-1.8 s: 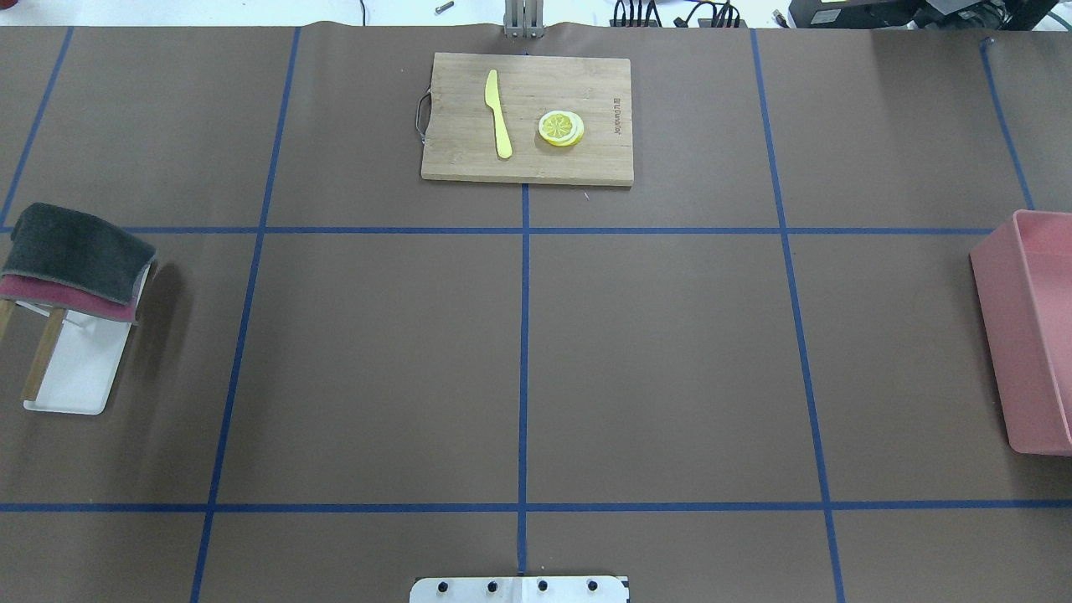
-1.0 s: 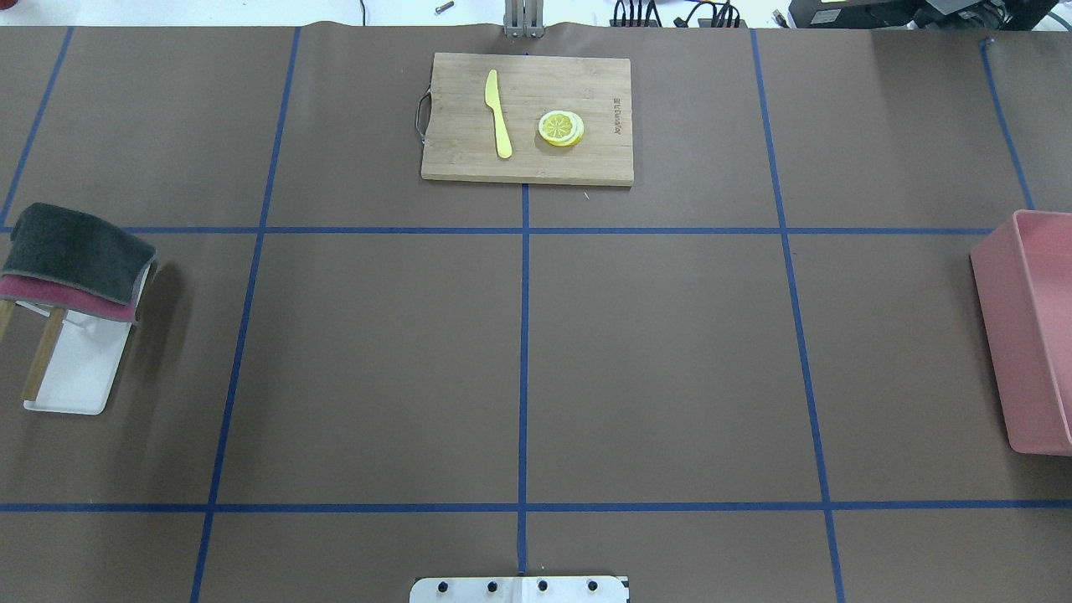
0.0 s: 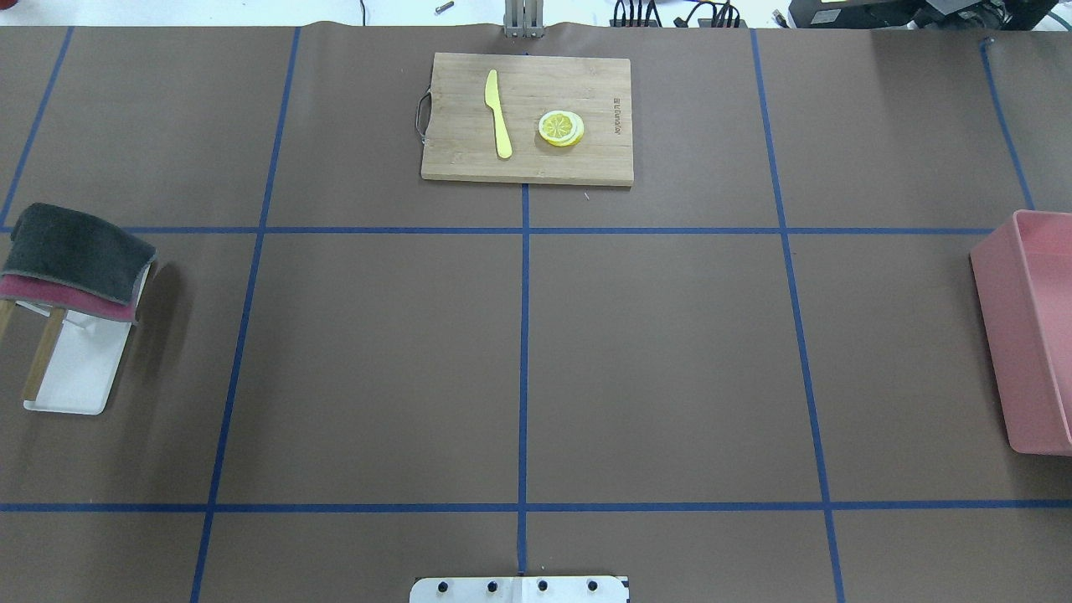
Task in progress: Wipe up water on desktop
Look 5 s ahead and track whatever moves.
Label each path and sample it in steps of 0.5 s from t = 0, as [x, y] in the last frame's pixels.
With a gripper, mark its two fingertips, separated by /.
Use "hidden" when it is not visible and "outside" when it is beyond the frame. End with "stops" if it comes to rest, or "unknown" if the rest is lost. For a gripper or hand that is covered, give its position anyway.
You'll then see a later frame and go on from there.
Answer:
robot's left gripper: outside outside outside outside outside outside outside/[39, 203] outside/[40, 215] outside/[39, 227] [5, 248]/[41, 232] [24, 243]/[32, 240]

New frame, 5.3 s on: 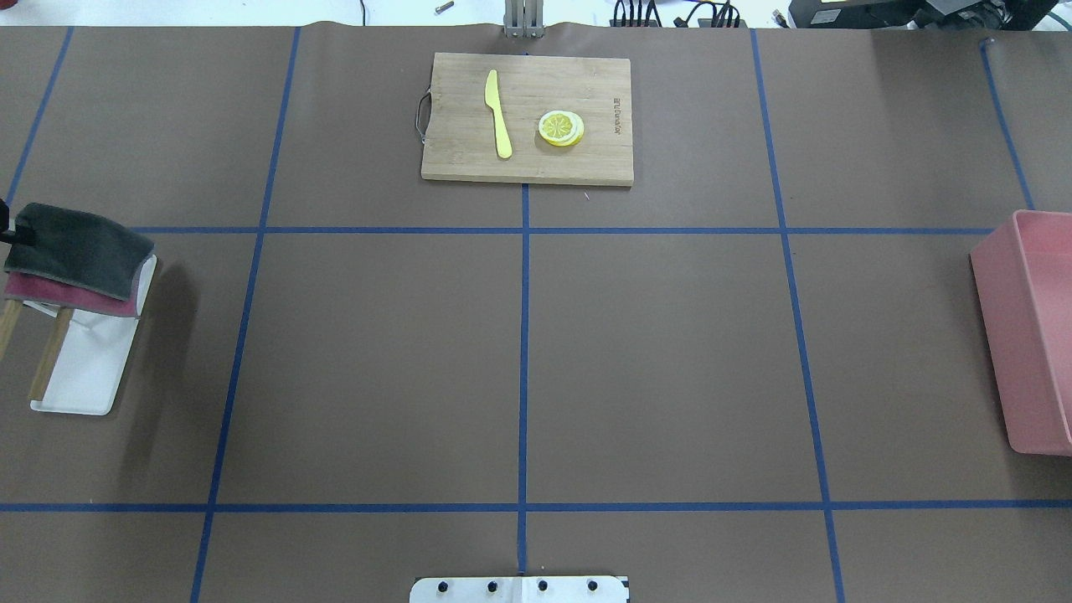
grey and pink cloth: [77, 260] [63, 250] [50, 198] [135, 139] [278, 142] [379, 151] [462, 155] [529, 168] [539, 186] [538, 205] [538, 225]
robot's left gripper: [28, 242]/[30, 242] [2, 226]/[4, 225] outside [80, 77]/[82, 75] [259, 98]/[261, 96] [354, 108]/[355, 105] [444, 107]/[446, 104] [509, 125]/[510, 123] [524, 144]/[525, 142] [514, 163]/[515, 160] [527, 187]/[528, 185]
robot's right gripper: outside outside outside outside [928, 92]/[983, 75] [757, 132]/[813, 103] [605, 223]/[661, 186] [543, 271]/[599, 228] [541, 276]/[596, 234] [545, 271]/[600, 229] [546, 269]/[601, 228]

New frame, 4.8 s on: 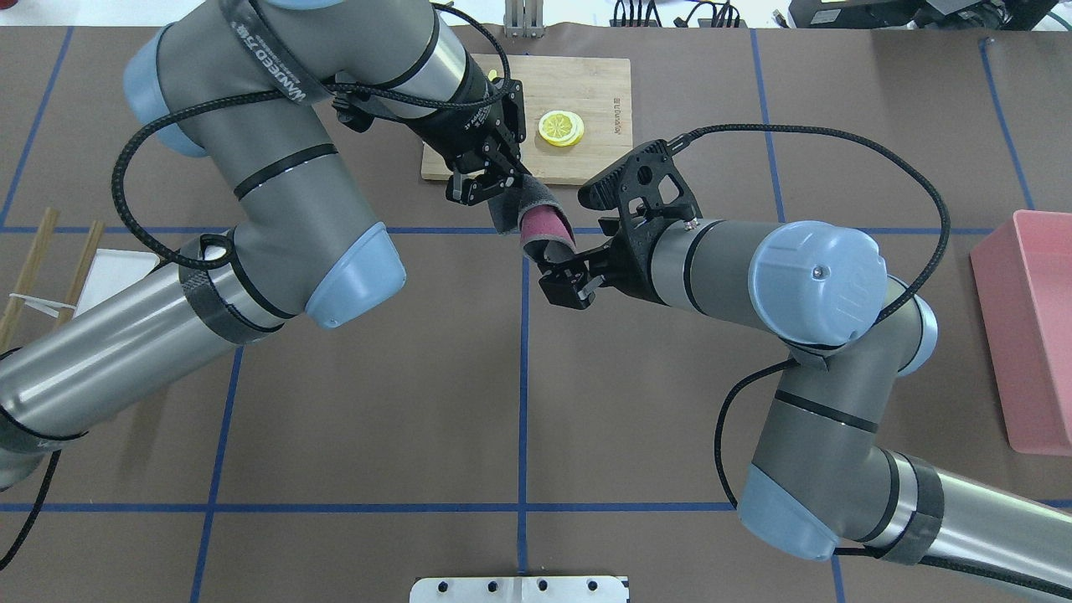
grey and pink cloth: [536, 219] [541, 232] [541, 235] [545, 238] [548, 242] [571, 250] [658, 238] [705, 253] [751, 269] [784, 295] [758, 343]
robot's left gripper: [521, 179]/[521, 177] [529, 194]/[530, 192] [525, 198]/[526, 196] [531, 198]/[532, 195] [529, 202]/[533, 194] [498, 213]/[530, 158] [426, 198]/[468, 130] [315, 179]/[373, 117] [261, 168]/[324, 110] [250, 164]/[313, 110] [247, 161]/[310, 109]
robot's right gripper: [546, 269]/[601, 228] [547, 268]/[597, 231] [562, 254]/[574, 244] [563, 254]/[570, 249] [566, 252]/[567, 251] [583, 245]/[584, 244] [675, 228]/[677, 227] [770, 228]/[771, 227] [818, 245]/[819, 244] [797, 296]/[798, 295] [755, 345]/[756, 344]

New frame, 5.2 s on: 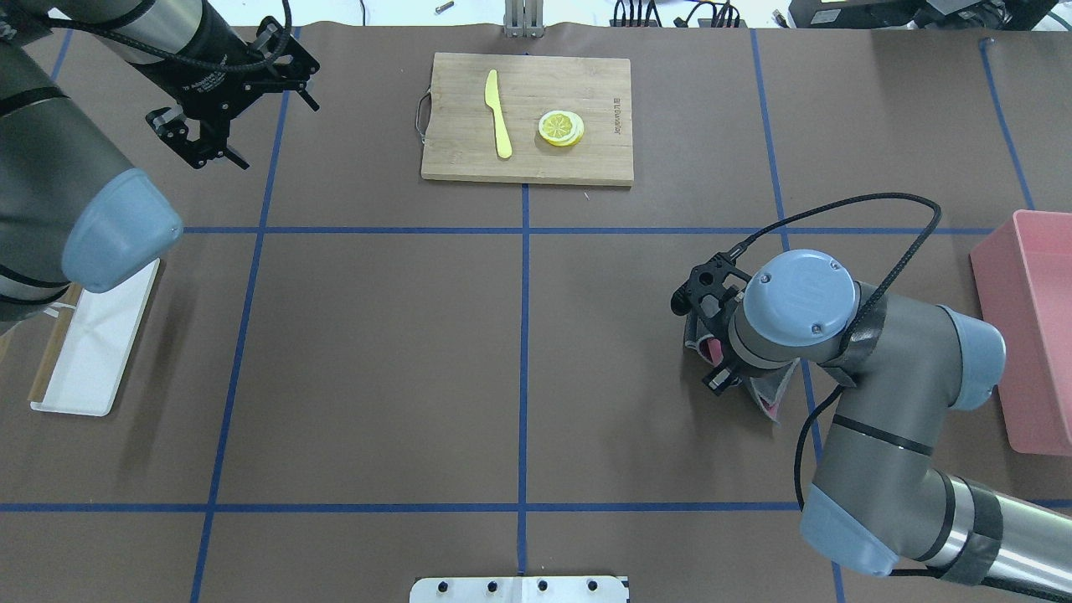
grey and pink cloth: [739, 357] [650, 418] [655, 406] [671, 386] [713, 347] [765, 301] [777, 299] [737, 342] stops
robot's right gripper: [737, 368]/[738, 367] [664, 426]/[665, 425] [642, 419]/[643, 418] [688, 379]/[689, 378] [741, 315]/[742, 315] [797, 280]/[798, 280] [821, 281]/[822, 280] [763, 356]/[764, 355] [745, 440]/[747, 440] [758, 407]/[759, 406] [768, 339]/[770, 339]

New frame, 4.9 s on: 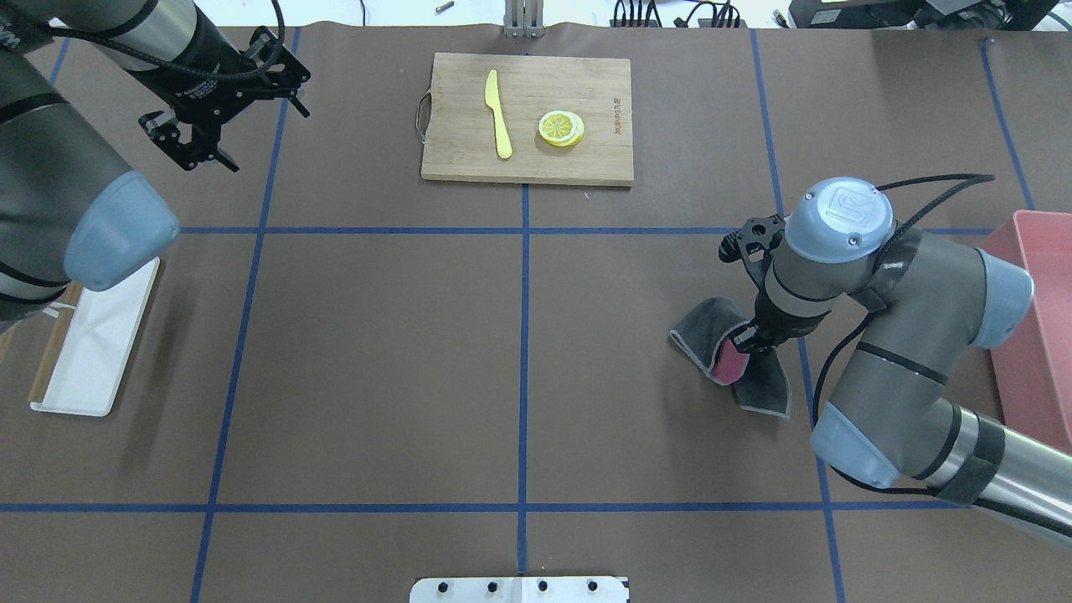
grey and pink cloth: [730, 355] [761, 313] [798, 258] [892, 210] [967, 199] hidden [1060, 340] stops
robot's left gripper: [236, 163]/[300, 113] [237, 162]/[301, 113] [236, 161]/[300, 112] [236, 161]/[300, 112] [238, 162]/[302, 112] [214, 153]/[279, 104] [71, 132]/[146, 93] outside outside outside outside
robot's right gripper: [768, 350]/[769, 349] [794, 299]/[795, 299] [830, 252]/[831, 251] [897, 188]/[899, 188] outside outside outside outside outside outside outside

